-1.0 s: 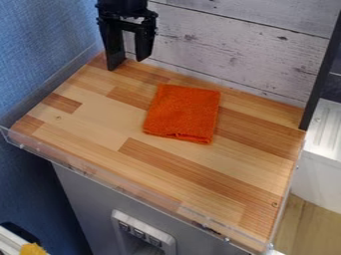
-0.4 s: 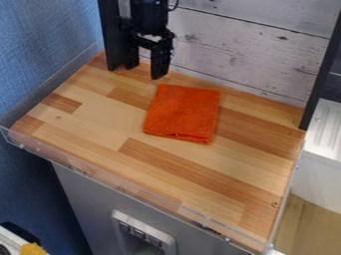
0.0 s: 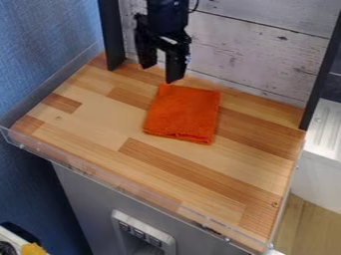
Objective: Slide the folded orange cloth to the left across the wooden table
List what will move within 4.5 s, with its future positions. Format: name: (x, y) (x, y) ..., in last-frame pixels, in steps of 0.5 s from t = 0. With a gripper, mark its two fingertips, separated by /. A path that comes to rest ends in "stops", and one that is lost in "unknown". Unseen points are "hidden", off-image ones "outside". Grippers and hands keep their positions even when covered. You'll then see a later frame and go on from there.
folded orange cloth: (183, 113) (183, 113) (183, 113) (183, 113) (183, 113) (184, 113) (184, 113) (163, 109) (129, 100) (110, 95)
black robot gripper: (148, 68)/(173, 83) (162, 68)/(184, 84) (177, 72)/(191, 83) (188, 93)/(194, 96) (186, 107)/(190, 109) (186, 119)/(190, 120) (186, 127)/(190, 129) (163, 124)/(167, 125) (128, 113)/(133, 114) (109, 108)/(113, 109)

